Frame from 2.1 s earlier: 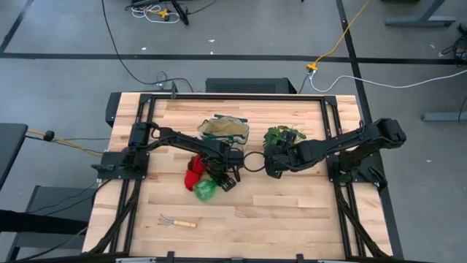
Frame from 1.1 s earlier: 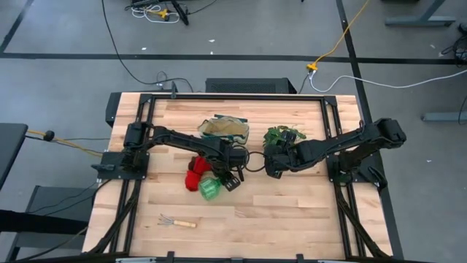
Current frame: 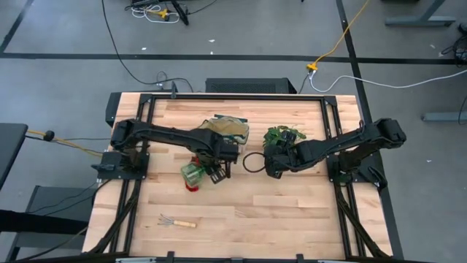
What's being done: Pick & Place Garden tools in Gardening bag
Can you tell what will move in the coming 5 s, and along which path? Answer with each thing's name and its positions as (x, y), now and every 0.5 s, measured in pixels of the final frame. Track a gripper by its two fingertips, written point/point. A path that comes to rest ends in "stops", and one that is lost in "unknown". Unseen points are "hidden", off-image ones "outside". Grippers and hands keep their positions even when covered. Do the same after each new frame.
green spray bottle: (201, 167) (204, 144) (209, 129) (213, 124) (216, 122) (220, 121) (220, 121) (220, 122) (217, 123) (214, 125) (211, 126)
robot's left gripper: (208, 163)/(211, 168) (212, 130)/(216, 136) (217, 119)/(220, 125) (222, 110)/(225, 116) (228, 109)/(231, 114) (234, 111)/(236, 117) (235, 112)/(237, 117) (234, 115)/(236, 121) (229, 117)/(231, 123) (220, 117)/(222, 123) (215, 118)/(217, 124)

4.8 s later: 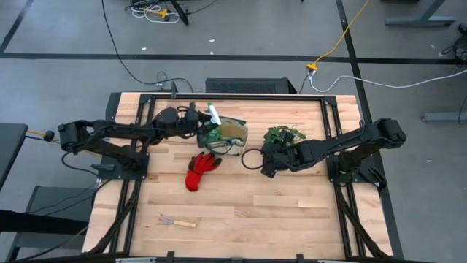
green spray bottle: (212, 126) (210, 126) (210, 128) (215, 128) (225, 125) stops
robot's left gripper: (218, 118)/(219, 124) (214, 119)/(216, 125) (216, 120)/(218, 126) (217, 121)/(219, 129) (217, 121)/(219, 129) (213, 129)/(213, 137) (201, 158)/(199, 163) (191, 187)/(188, 192) (183, 199)/(181, 204) (181, 207)/(179, 212) (179, 217)/(178, 222)

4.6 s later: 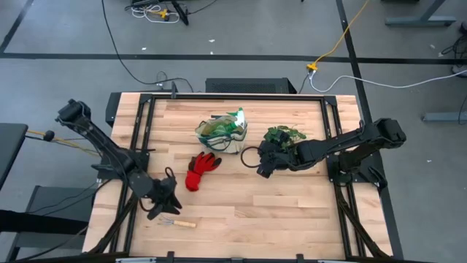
hand rake with wooden handle: (177, 222) (177, 222) (177, 222) (177, 222) (177, 222) (177, 222) (177, 222) (177, 222) (173, 218) (177, 208) (184, 190)
robot's left gripper: (181, 209)/(179, 214) (179, 219)/(178, 225) (178, 219)/(177, 225) (176, 221)/(176, 227) (175, 219)/(175, 225) (176, 219)/(177, 225) (177, 219)/(177, 225) (176, 219)/(177, 226) (177, 219)/(178, 223) (182, 216)/(183, 220) (191, 193)/(192, 196)

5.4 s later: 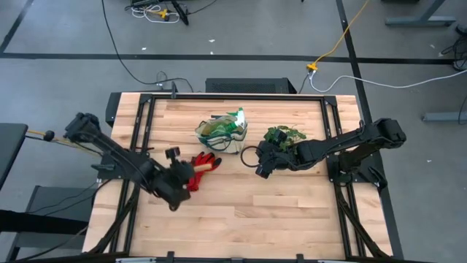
hand rake with wooden handle: (193, 169) (198, 152) (202, 134) (207, 122) (214, 119) (217, 120) (216, 123) (215, 127) (215, 130) (215, 134) (216, 135)
robot's left gripper: (194, 168)/(195, 172) (195, 144)/(196, 148) (203, 131)/(204, 134) (209, 118)/(210, 121) (215, 116)/(216, 119) (220, 118)/(220, 120) (216, 122)/(216, 125) (213, 128)/(213, 131) (213, 130)/(213, 133) (216, 128)/(216, 131) (213, 132)/(214, 135)

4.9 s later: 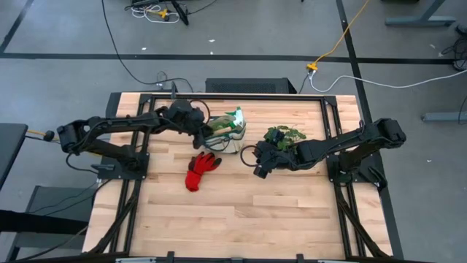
robot's left gripper: (213, 130)/(214, 133) (217, 141)/(218, 145) (220, 136)/(220, 140) (220, 141)/(221, 144) (221, 143)/(221, 145) (211, 156)/(210, 158) (195, 167)/(195, 169) (191, 165)/(192, 167) (190, 167)/(191, 168) (191, 168)/(192, 169) (194, 168)/(196, 169)
robot's right gripper: (253, 152)/(256, 145) (252, 152)/(255, 145) (251, 152)/(255, 145) (237, 141)/(241, 133) (234, 140)/(236, 132) (235, 151)/(237, 143) (235, 155)/(236, 148) stops

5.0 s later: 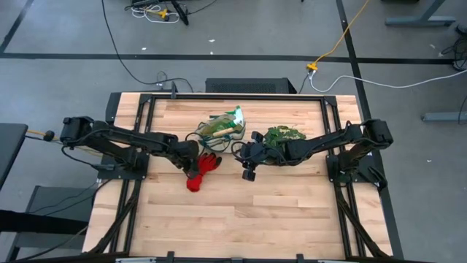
red gardening glove: (201, 170) (201, 170) (201, 169) (200, 168) (200, 168) (200, 168) (200, 168) (200, 168) (201, 168) (200, 170) (197, 180)
robot's left gripper: (194, 168)/(196, 169) (195, 171)/(195, 171) (196, 167)/(196, 167) (194, 165)/(194, 165) (186, 159)/(190, 163) (185, 159)/(192, 166) (189, 163)/(196, 171) (191, 165)/(198, 173) (192, 167)/(199, 174) (195, 172)/(196, 173) (192, 178)/(193, 180)

